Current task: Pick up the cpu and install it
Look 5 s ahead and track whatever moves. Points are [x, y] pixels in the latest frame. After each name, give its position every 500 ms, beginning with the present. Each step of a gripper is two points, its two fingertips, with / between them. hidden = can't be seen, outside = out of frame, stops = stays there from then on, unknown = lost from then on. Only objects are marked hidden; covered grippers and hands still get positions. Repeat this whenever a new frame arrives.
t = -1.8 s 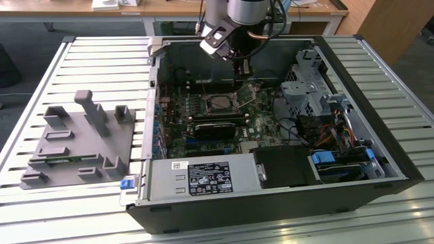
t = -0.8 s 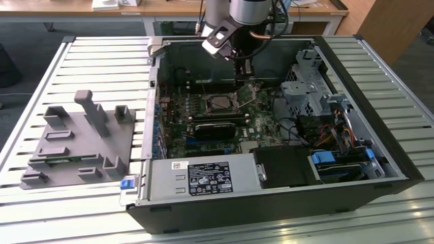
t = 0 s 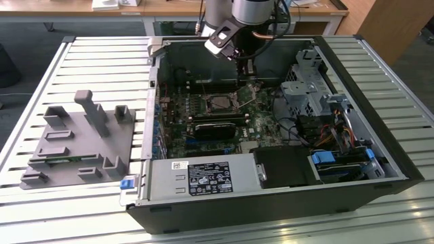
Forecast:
gripper: [241, 89]/[240, 89] [243, 89]/[243, 89] [245, 89]/[245, 89] [246, 89]/[246, 89] [247, 90]/[247, 90] [249, 91]/[249, 91] [253, 91]/[253, 91] [257, 91]/[257, 91] [259, 91]/[259, 91] stops

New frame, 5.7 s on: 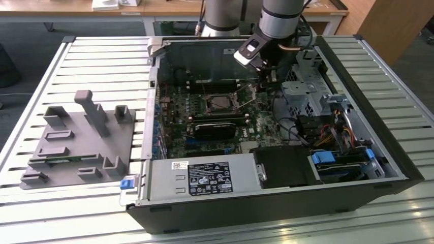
metal CPU socket retention bracket: [246, 96] [245, 95] [244, 94] [243, 93] [241, 93] [240, 92] [238, 91] [236, 91] [233, 91] [228, 93] [223, 98]
gripper: [260, 95]/[260, 94] [258, 95]/[258, 94] [257, 93]/[257, 93] [253, 93]/[253, 93] [250, 93]/[250, 93] [248, 93]/[248, 93] [246, 93]/[246, 93] [243, 94]/[243, 93] [241, 94]/[241, 94] stops

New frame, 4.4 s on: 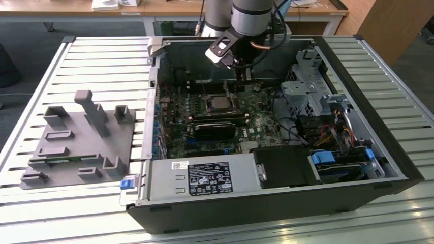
metal CPU socket retention bracket: [229, 91] [224, 97] [222, 99] stops
gripper: [239, 94]/[239, 94] [239, 94]/[239, 94] [237, 94]/[237, 94] [235, 95]/[235, 95] [233, 97]/[233, 97] [227, 98]/[227, 98] [222, 100]/[222, 99] [217, 101]/[217, 101] [216, 103]/[216, 103] stops

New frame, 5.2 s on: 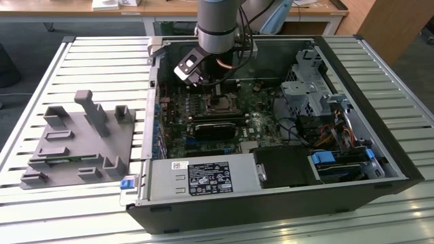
gripper: [215, 106]/[215, 105] [215, 106]/[215, 106] [216, 107]/[216, 106] [217, 105]/[217, 105] [219, 104]/[219, 104] [222, 104]/[222, 104] stops

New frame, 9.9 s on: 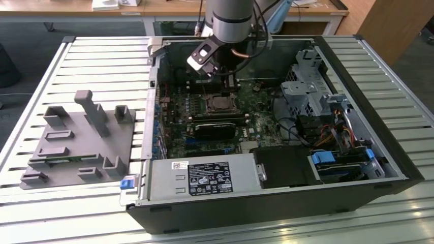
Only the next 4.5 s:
gripper: [225, 99]/[225, 99] [225, 98]/[225, 98] [226, 96]/[225, 96] [226, 93]/[226, 93] [226, 91]/[226, 91] [226, 89]/[226, 89] [227, 87]/[227, 87] stops

